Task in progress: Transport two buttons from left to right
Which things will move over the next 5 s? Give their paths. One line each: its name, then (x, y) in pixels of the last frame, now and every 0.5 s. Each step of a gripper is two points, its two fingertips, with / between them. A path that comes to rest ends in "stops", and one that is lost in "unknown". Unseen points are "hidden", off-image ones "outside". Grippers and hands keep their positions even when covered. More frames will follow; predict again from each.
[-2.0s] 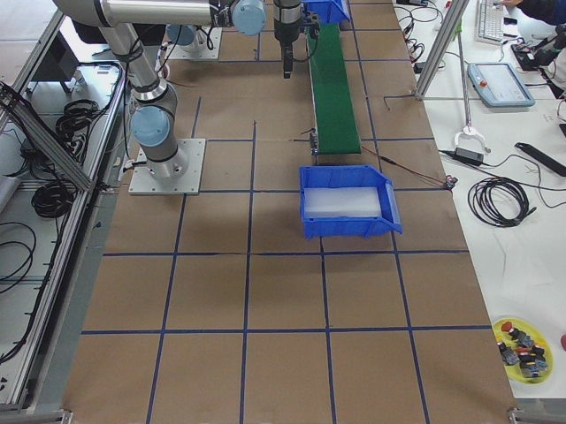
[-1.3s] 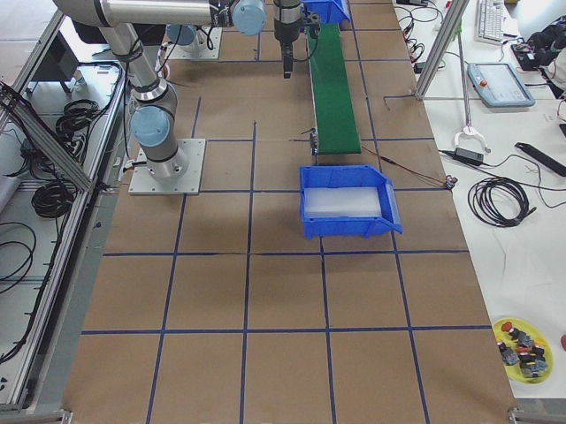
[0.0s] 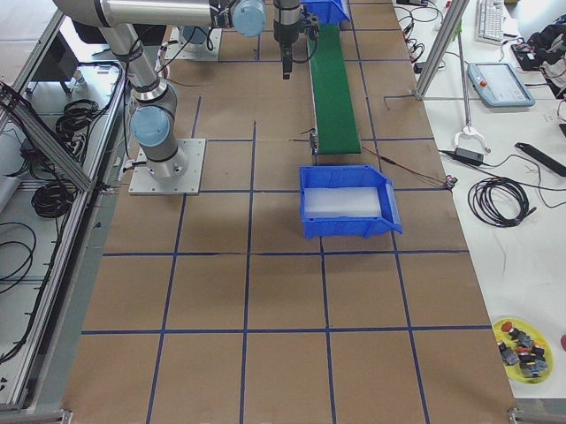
robot's left gripper: outside outside outside outside outside/(307, 7) (304, 6)/(305, 15) (303, 9)/(304, 16) (303, 9)/(303, 12) outside outside outside

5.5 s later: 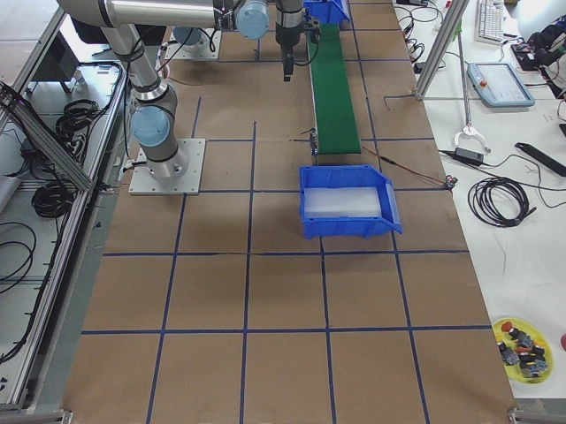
yellow-capped push button: hidden (324, 18) (326, 25) (327, 33) (327, 36) (326, 40) (327, 43) (327, 46) (327, 49) (327, 52) (328, 55)
robot's left gripper: (325, 1)/(325, 5) (327, 20)/(327, 25) (328, 32)/(328, 36) (329, 28)/(331, 36) (331, 9)/(333, 20) outside/(327, 4) outside outside outside outside (323, 0)/(324, 10)

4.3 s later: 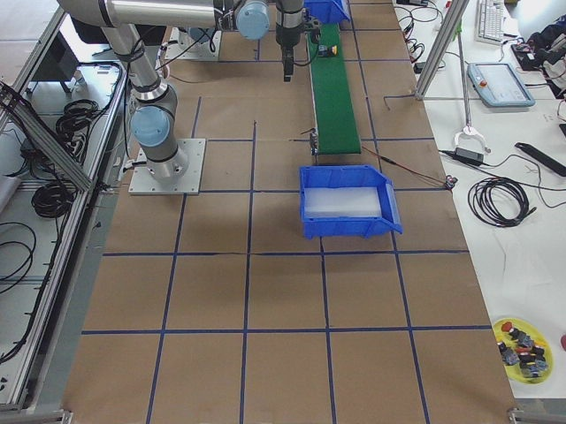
yellow-capped push button: (327, 51) (328, 54) (329, 58) (329, 60) (330, 63) (330, 66) (331, 70) (331, 73) (332, 76) (333, 80) (333, 84)
robot's left gripper: outside outside/(324, 6) (322, 6)/(324, 15) (322, 8)/(323, 15) (324, 8)/(325, 12) outside outside outside outside/(324, 0) (322, 8)/(324, 13) (322, 20)/(323, 25)
robot's right gripper: (286, 63)/(287, 81) (286, 63)/(287, 81) (287, 64)/(289, 82) (289, 66)/(291, 83) (297, 71)/(299, 88) (303, 74)/(306, 91) (307, 76)/(310, 93) (314, 79)/(316, 96) (318, 82)/(321, 99) stops

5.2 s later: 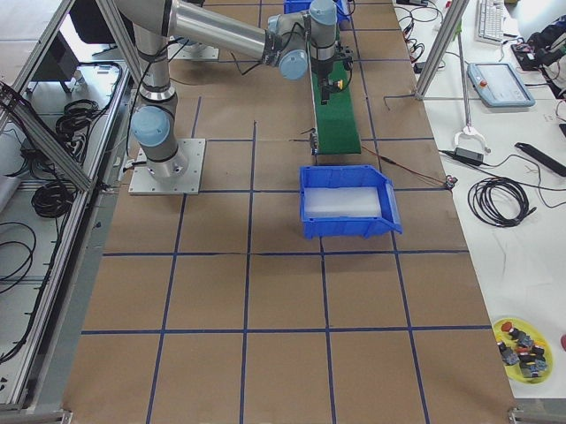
yellow-capped push button: (333, 86) (334, 89) (335, 93) (335, 96) (336, 100) (336, 104) (336, 108) (337, 110) (339, 109) (341, 109) (343, 153)
robot's left gripper: (324, 25)/(325, 30) (328, 29)/(329, 34) (330, 27)/(331, 35) (331, 14)/(333, 25) outside/(321, 3) outside stops
robot's right gripper: (321, 87)/(324, 104) (329, 92)/(333, 109) (335, 94)/(338, 111) (337, 98)/(340, 115) (339, 100)/(341, 118) (338, 100)/(338, 117) (336, 97)/(334, 115) (337, 103)/(335, 119) (335, 117)/(335, 124) (339, 109)/(340, 116) (341, 150)/(342, 160)

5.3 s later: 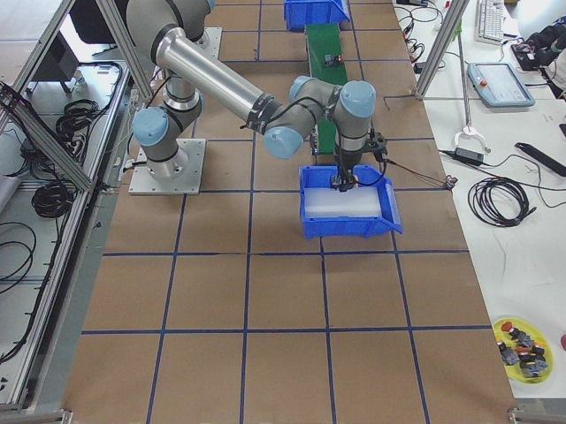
yellow-capped push button: (344, 182) (338, 189) (331, 196) (325, 203) stops
red-capped push button: (333, 60) (334, 63) (335, 66) (335, 70) (336, 73) (336, 77) hidden hidden (339, 88) (339, 90) (340, 94)
robot's right gripper: (341, 181)/(343, 191) (335, 196)/(337, 206) (324, 200)/(327, 210) (321, 200)/(323, 211) (324, 194)/(327, 211) (329, 184)/(333, 202) (342, 163)/(348, 185) (348, 131)/(355, 151) (342, 92)/(344, 110) (336, 75)/(336, 92) (336, 75)/(335, 92)

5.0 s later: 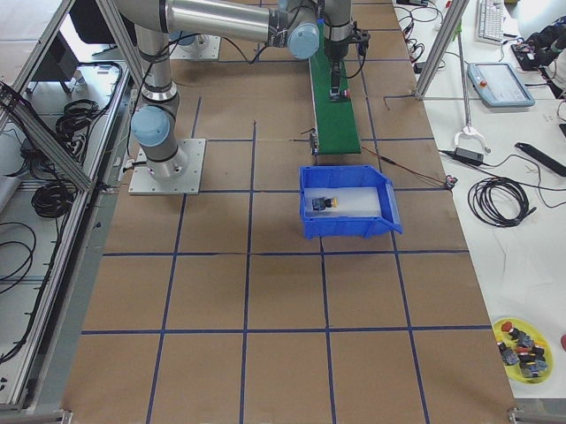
red-capped push button: (340, 95) (340, 98) (341, 102) (341, 106) (342, 109) (343, 113) (344, 114) (347, 113) (351, 131) (357, 156) (362, 181)
robot's right gripper: (336, 75)/(335, 92) (336, 77)/(336, 94) (339, 88)/(338, 105) (344, 93)/(343, 111) (345, 98)/(345, 116) (343, 102)/(342, 119) (340, 111)/(341, 124) (342, 114)/(343, 122) (351, 125)/(353, 133) (360, 168)/(363, 178) (361, 184)/(364, 194)

